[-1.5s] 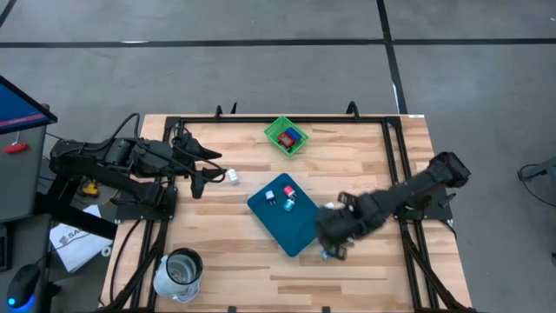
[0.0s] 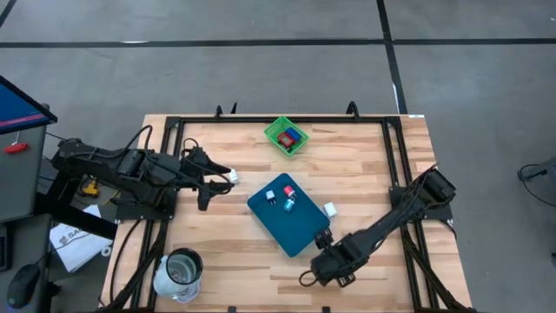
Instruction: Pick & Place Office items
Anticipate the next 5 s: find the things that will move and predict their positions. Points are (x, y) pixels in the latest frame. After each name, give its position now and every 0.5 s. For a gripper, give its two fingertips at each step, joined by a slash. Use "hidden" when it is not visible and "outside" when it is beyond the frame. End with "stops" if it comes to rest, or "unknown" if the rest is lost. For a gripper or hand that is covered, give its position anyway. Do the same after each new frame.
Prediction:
robot's right gripper: (329, 266)/(321, 250) (335, 262)/(329, 247) (331, 266)/(328, 258) (308, 244)/(308, 235) (283, 198)/(287, 194) (283, 201)/(287, 195) (282, 194)/(290, 186) (298, 185)/(304, 179) (326, 192)/(336, 186) (330, 200)/(343, 194) (327, 210)/(339, 206)

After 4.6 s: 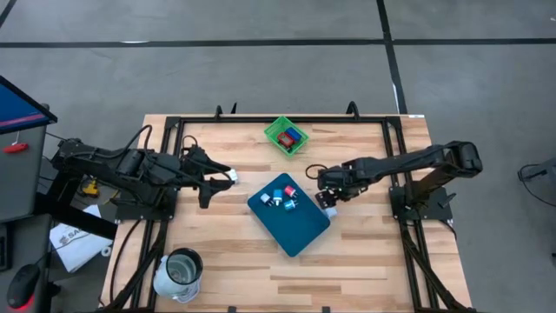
large white charger: (330, 210) hidden hidden (333, 209) (335, 209) hidden (310, 219) stops
robot's left gripper: (232, 169)/(235, 182) (233, 166)/(237, 177) (234, 163)/(237, 175) (234, 163)/(238, 174) (234, 163)/(238, 174) (232, 165)/(236, 177) (231, 165)/(236, 177) (230, 166)/(235, 178) (230, 168)/(234, 180) (227, 169)/(232, 181) (210, 174)/(215, 188)
robot's right gripper: (329, 202)/(341, 197) (327, 212)/(338, 207) (325, 208)/(337, 204) (327, 212)/(338, 207) (329, 204)/(336, 202) (309, 197)/(314, 194) (302, 221)/(308, 216) (301, 222)/(308, 218) (304, 223)/(311, 218) (300, 224)/(310, 217) (317, 197)/(328, 192)

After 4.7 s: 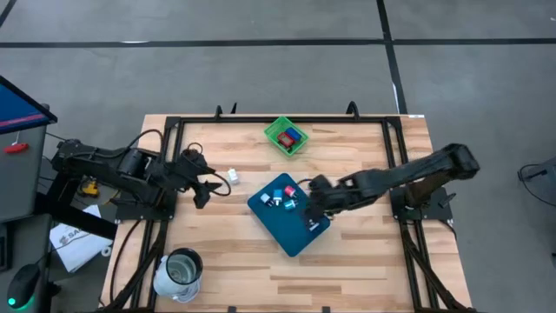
large white charger: (233, 176) hidden hidden hidden hidden hidden (276, 194) (295, 218) (297, 229) (299, 233) (301, 237)
robot's left gripper: (218, 172)/(224, 184) (217, 179)/(218, 194) (235, 168)/(228, 179) (237, 165)/(229, 176) (237, 170)/(231, 180) (244, 175)/(243, 181) (275, 198)/(275, 203) (296, 219)/(297, 225) (296, 230)/(298, 235) (300, 219)/(304, 234) (278, 191)/(278, 205)
robot's right gripper: (304, 213)/(313, 208) (320, 194)/(332, 188) (323, 193)/(334, 188) (327, 187)/(338, 182) (334, 178)/(344, 174) (333, 178)/(343, 174) (333, 175)/(343, 171) (333, 172)/(343, 168) (333, 172)/(343, 168) (334, 177)/(344, 171) (338, 180)/(348, 174)

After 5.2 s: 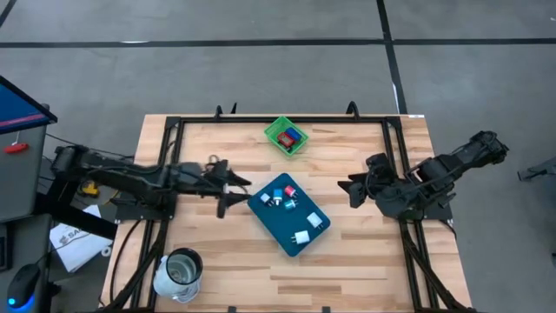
robot's left gripper: (254, 184)/(254, 197) (235, 179)/(234, 191) (226, 180)/(226, 192) (221, 180)/(220, 192) (223, 185)/(222, 197) (226, 189)/(226, 200) stops
robot's right gripper: (339, 182)/(348, 177) (334, 183)/(342, 177) (336, 176)/(345, 170) (339, 175)/(348, 168) (340, 177)/(349, 169) (308, 191)/(315, 178) (290, 207)/(287, 191) (331, 201)/(328, 187) (342, 199)/(339, 184) (346, 196)/(345, 182) (350, 195)/(348, 180)

